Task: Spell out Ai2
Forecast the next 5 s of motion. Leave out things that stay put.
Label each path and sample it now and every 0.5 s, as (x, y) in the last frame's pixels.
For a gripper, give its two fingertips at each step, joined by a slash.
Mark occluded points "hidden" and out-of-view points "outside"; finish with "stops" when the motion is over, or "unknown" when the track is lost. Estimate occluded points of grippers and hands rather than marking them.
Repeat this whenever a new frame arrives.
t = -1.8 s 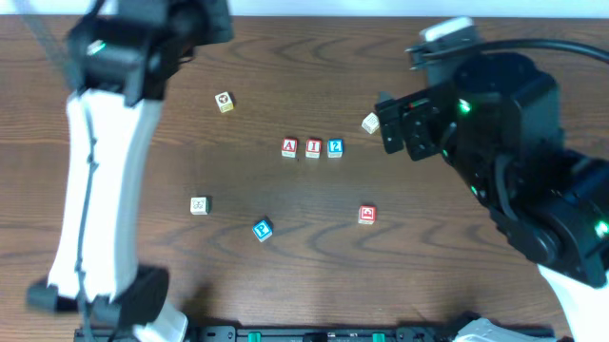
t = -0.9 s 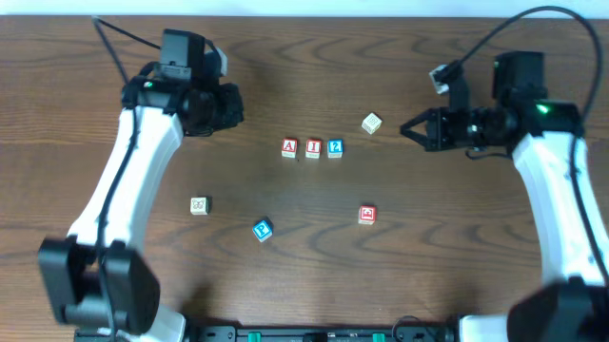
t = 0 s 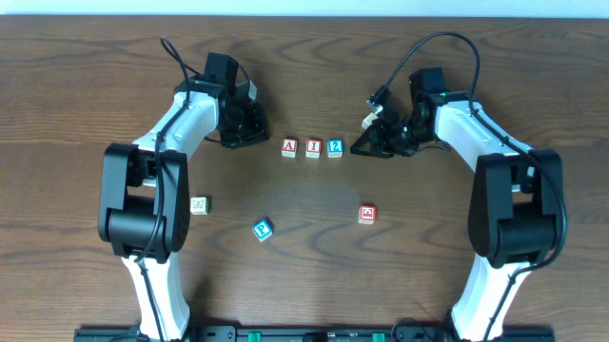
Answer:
blue number 2 block: (335, 148) (335, 148) (335, 148) (333, 148) (332, 148) (329, 148) (325, 148) stops
robot's left gripper: (266, 136)/(266, 136) (274, 137)/(275, 137) (272, 140)/(273, 140) (274, 144)/(275, 144) (279, 146)/(280, 146) (284, 147)/(285, 147) (285, 146)/(285, 146) (285, 146)/(285, 146) (283, 148)/(284, 148) (276, 145)/(276, 145) (230, 95)/(231, 96)
robot's right gripper: (353, 150)/(353, 150) (355, 151)/(355, 151) (350, 147)/(350, 147) (345, 147)/(345, 147) (342, 149)/(342, 149) (336, 148)/(336, 148) (335, 146)/(335, 146) (331, 148)/(331, 148) (331, 148)/(331, 148) (349, 140)/(349, 140) (426, 120)/(434, 118)

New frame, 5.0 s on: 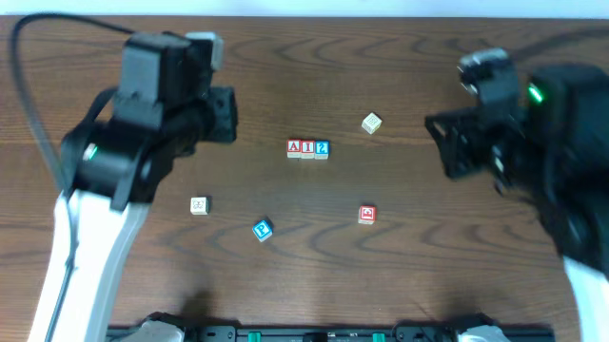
robot's left gripper: (230, 95)/(231, 96) (169, 146)/(229, 165) (161, 157)/(221, 175) (86, 191)/(157, 196) (133, 217)/(187, 219) (146, 228)/(195, 227) stops
robot's right gripper: (426, 120)/(434, 118) (444, 234)/(508, 209) (444, 258)/(507, 234) (444, 258)/(507, 234) (444, 258)/(507, 234) (444, 258)/(507, 234) (444, 258)/(507, 234) (444, 258)/(507, 234) (449, 235)/(517, 203) (423, 251)/(478, 227) (405, 255)/(452, 237)

